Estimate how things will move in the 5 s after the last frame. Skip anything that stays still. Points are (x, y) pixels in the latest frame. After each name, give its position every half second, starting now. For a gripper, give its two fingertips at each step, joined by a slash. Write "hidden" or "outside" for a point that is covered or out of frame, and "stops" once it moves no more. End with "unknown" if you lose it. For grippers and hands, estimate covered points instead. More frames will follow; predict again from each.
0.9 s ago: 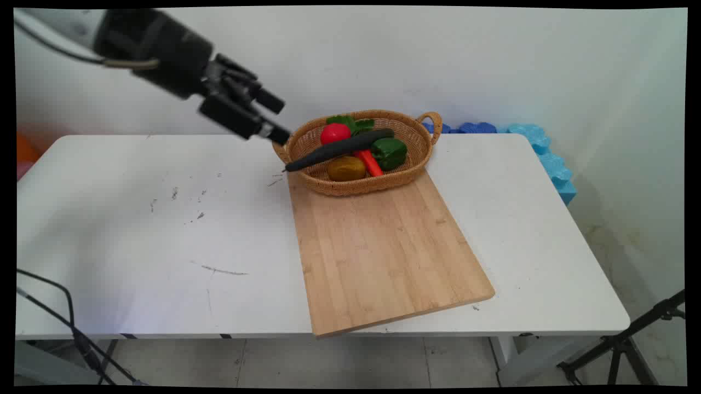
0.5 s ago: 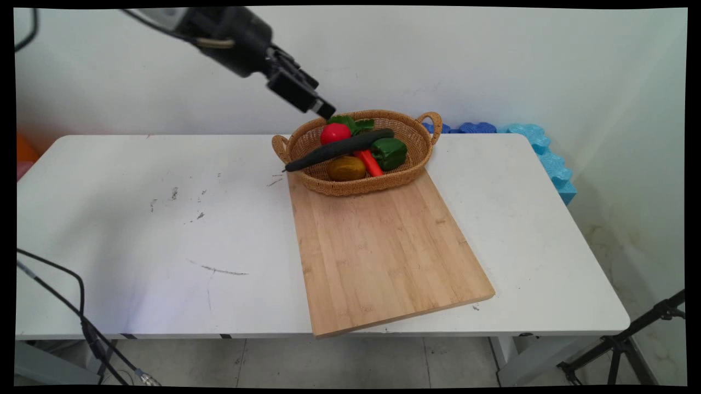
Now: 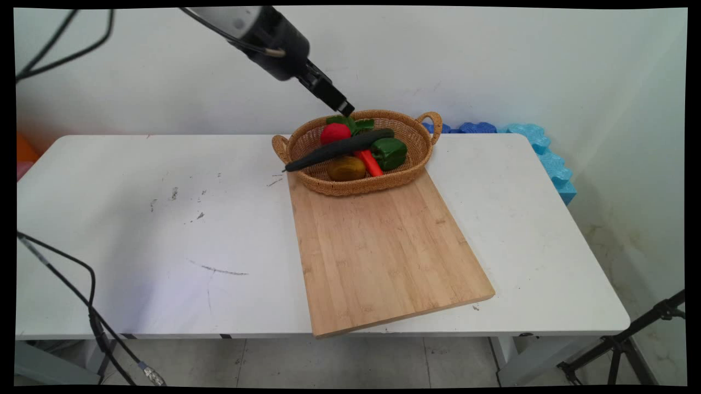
dark green cucumber: (341, 148) (341, 148) (341, 148) (341, 148) (341, 146) (346, 128) (354, 111) (359, 120) (361, 153) (363, 186) (364, 201)
black robot gripper: (350, 113)/(341, 103) (352, 125)/(345, 116) (354, 142)/(347, 131) (353, 147)/(346, 135) (353, 146)/(347, 135) (355, 130)/(349, 120) (361, 116)/(355, 105) (365, 127)/(359, 114) (367, 162)/(360, 147) (368, 197)/(361, 179) (368, 211)/(362, 195)

